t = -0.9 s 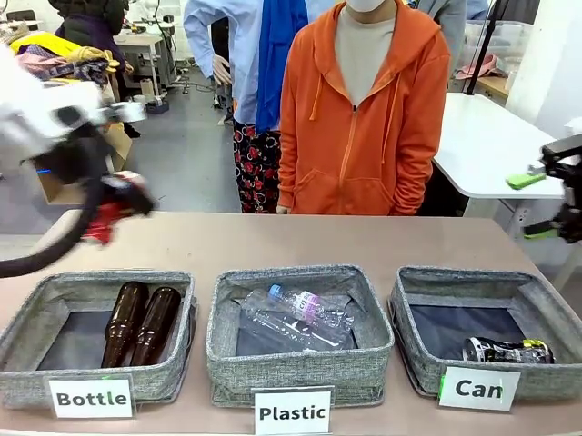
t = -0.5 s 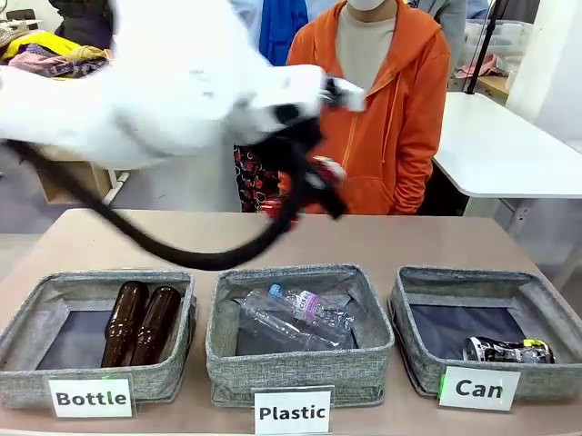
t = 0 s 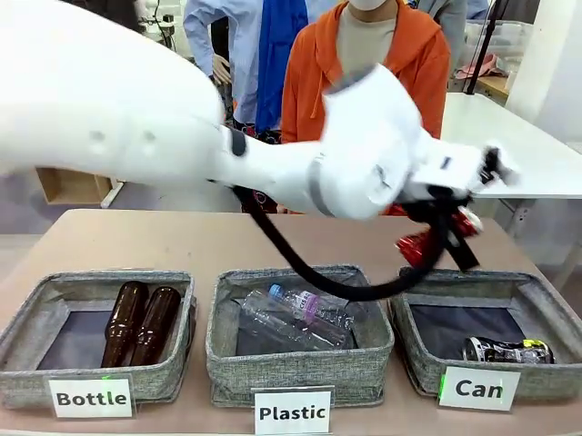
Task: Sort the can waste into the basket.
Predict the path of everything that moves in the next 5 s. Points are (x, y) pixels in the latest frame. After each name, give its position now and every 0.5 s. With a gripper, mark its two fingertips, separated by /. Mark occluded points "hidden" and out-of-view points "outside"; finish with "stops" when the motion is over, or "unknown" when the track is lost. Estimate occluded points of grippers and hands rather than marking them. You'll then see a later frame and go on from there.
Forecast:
crushed red can: (438, 237) (488, 272) (486, 270) (485, 279) (485, 294) (484, 309) stops
robot's left gripper: (460, 249)/(460, 249) (511, 286)/(511, 286) (515, 293)/(495, 259) (512, 287)/(494, 256) (503, 261)/(480, 223) (413, 217)/(386, 192) (261, 218)/(238, 212) (168, 234)/(159, 245) (107, 188)/(116, 233) (106, 182)/(115, 230) (105, 183)/(114, 230)
robot's right gripper: outside outside outside outside outside outside (541, 220)/(524, 171) (464, 236)/(447, 186) (460, 234)/(463, 180) stops

